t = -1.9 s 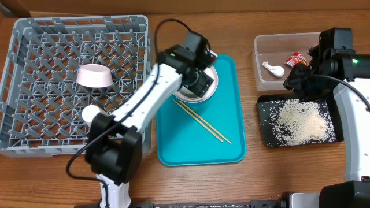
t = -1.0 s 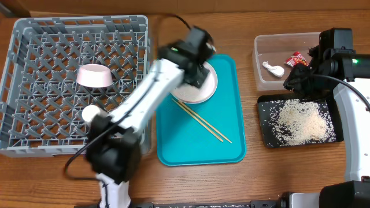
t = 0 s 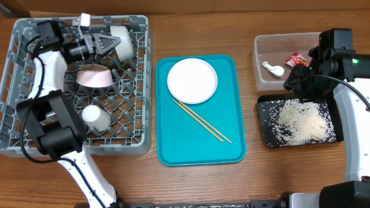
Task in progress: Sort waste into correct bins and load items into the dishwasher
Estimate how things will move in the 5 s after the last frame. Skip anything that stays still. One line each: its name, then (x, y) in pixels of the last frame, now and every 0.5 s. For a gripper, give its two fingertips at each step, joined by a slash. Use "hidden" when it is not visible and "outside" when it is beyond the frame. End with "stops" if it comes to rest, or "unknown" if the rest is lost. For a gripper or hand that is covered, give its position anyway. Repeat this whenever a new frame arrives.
grey-white bowl: (122, 43) (111, 61) (109, 61) (109, 61) (109, 61) (109, 61) (109, 61) (109, 61) (109, 61) (109, 61) hidden
wooden chopstick: (198, 120) (198, 120) (198, 120) (198, 120) (198, 120) (194, 125) (193, 126) (194, 127) (194, 126) (182, 107) (136, 73)
wooden chopstick: (205, 122) (205, 122) (205, 122) (205, 122) (205, 122) (200, 128) (199, 130) (199, 131) (200, 131) (186, 113) (140, 79)
robot's left gripper: (120, 39)/(120, 39) (101, 57)/(102, 44) (95, 47)/(119, 40) (171, 95)/(200, 82) (182, 127)/(204, 112) (184, 131)/(199, 122) (191, 129)/(197, 124) (195, 128)/(196, 127) (195, 129)/(196, 128) (190, 114)/(191, 114) (126, 69)/(126, 69)

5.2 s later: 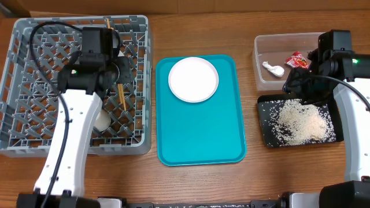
white plate: (194, 80) (194, 80) (194, 80) (194, 80) (194, 80) (183, 87) (154, 51) (143, 52) (141, 66) stops
wooden chopstick: (114, 61) (132, 78) (135, 87) stops
wooden chopstick: (118, 68) (134, 84) (136, 91) stops
robot's left gripper: (118, 69)/(119, 69) (136, 85)/(137, 85) (133, 86)/(140, 86) (176, 67)/(193, 74) (200, 95)/(211, 103) (204, 98)/(204, 98) (170, 47)/(170, 47) (150, 42)/(150, 42) (140, 56)/(148, 51) (85, 73)/(116, 61) (86, 91)/(119, 83)
robot's right gripper: (284, 88)/(301, 96) (284, 88)/(301, 97) (284, 88)/(301, 97) (283, 88)/(302, 97) (283, 88)/(302, 97) (283, 88)/(302, 97) (283, 88)/(302, 97) (283, 88)/(302, 97) (282, 87)/(304, 97) (247, 55)/(275, 58) (256, 71)/(284, 77)

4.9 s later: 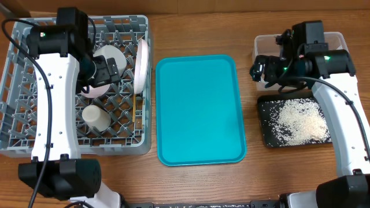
robot's left gripper: (83, 91)/(116, 82) (90, 114)/(124, 112) (90, 124)/(125, 123) (90, 125)/(125, 123) (90, 125)/(125, 123) (90, 125)/(125, 123) (90, 125)/(125, 123) (90, 125)/(125, 123) (95, 119)/(128, 118) (100, 118)/(133, 119) (104, 122)/(135, 122)
robot's right gripper: (252, 72)/(280, 78) (269, 82)/(299, 88) (274, 98)/(305, 105) (275, 101)/(306, 108) (271, 110)/(302, 110) (281, 111)/(313, 111) (273, 116)/(303, 116) stops

